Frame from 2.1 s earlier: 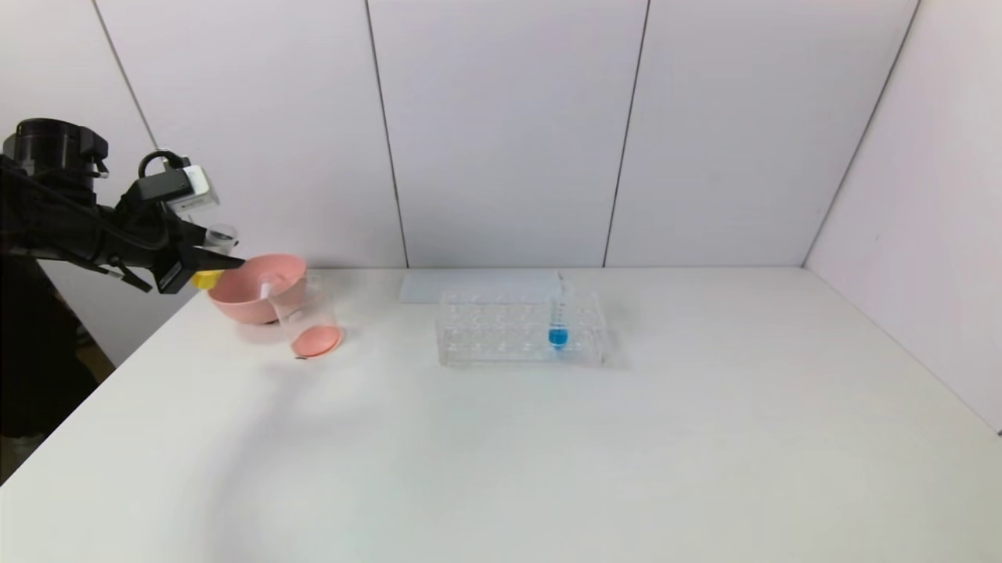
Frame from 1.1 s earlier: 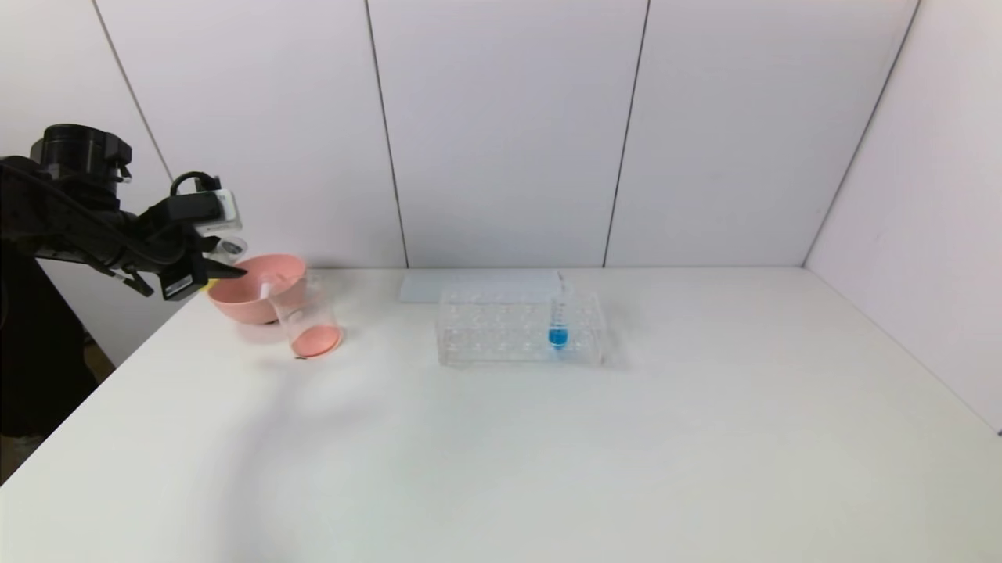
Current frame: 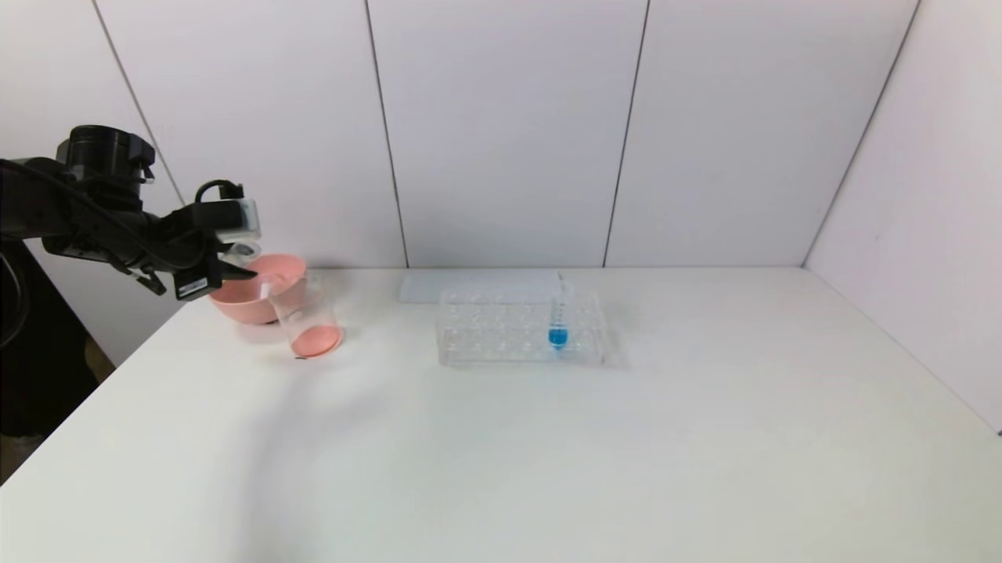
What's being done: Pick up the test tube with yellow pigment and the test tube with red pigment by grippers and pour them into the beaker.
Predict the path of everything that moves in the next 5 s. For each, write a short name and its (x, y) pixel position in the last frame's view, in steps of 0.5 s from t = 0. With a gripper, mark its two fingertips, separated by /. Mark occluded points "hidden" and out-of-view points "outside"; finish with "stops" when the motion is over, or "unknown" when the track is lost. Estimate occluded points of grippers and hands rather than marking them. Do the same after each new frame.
robot's left gripper: (247, 256)/(250, 271) (249, 254)/(252, 270) (250, 256)/(252, 271) (250, 254)/(251, 270) (253, 255)/(254, 270) (258, 256)/(259, 272) (251, 269)/(251, 284) (254, 275)/(253, 290) (259, 276)/(258, 291) (256, 277)/(255, 292) (250, 280)/(248, 295)

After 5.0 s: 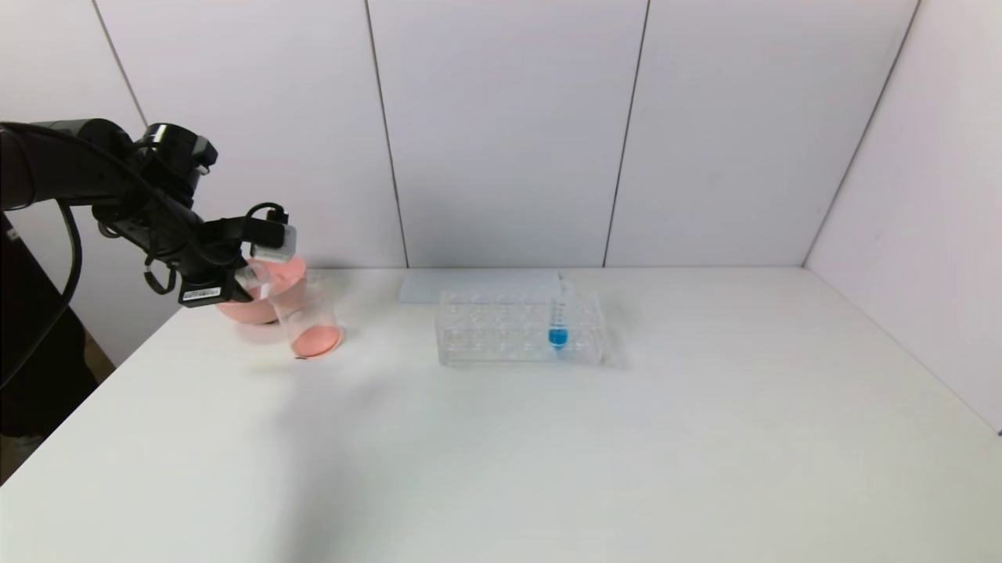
test tube with yellow pigment: (224, 281) (223, 281) (223, 281) (224, 281) (227, 281) (231, 281) (235, 281) (240, 280) (241, 278) stops

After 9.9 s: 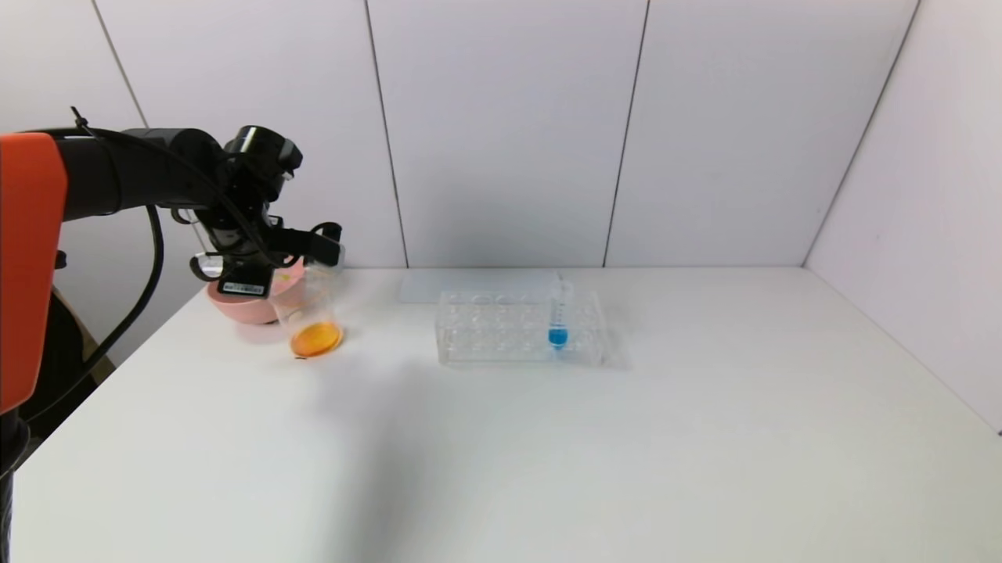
test tube with yellow pigment: (252, 267) (252, 266) (257, 266) (258, 265) (251, 260) (238, 243) (229, 216) (232, 205) (239, 213) (247, 235) (257, 256)
robot's left gripper: (264, 267)/(261, 283) (265, 265)/(262, 281) (274, 264)/(275, 279) (285, 262)/(287, 276) (280, 256)/(284, 270) (250, 231)/(258, 243) (244, 206)/(255, 213) (240, 177)/(254, 180) (241, 193)/(255, 192) (243, 211)/(256, 210) (251, 232)/(264, 231)

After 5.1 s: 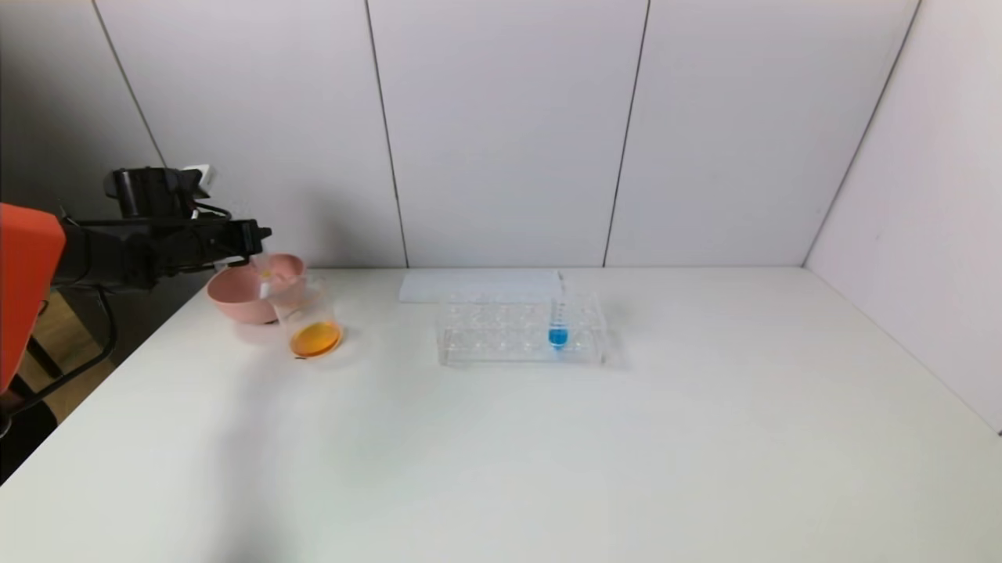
test tube with yellow pigment: (258, 258) (258, 265) (269, 272) stops
robot's left gripper: (252, 232)/(265, 231) (252, 240)/(265, 239) (247, 241)/(271, 238) (232, 243)/(283, 238) (224, 233)/(276, 229) (206, 198)/(264, 196) (158, 154)/(227, 155) (39, 123)/(125, 127) outside outside outside

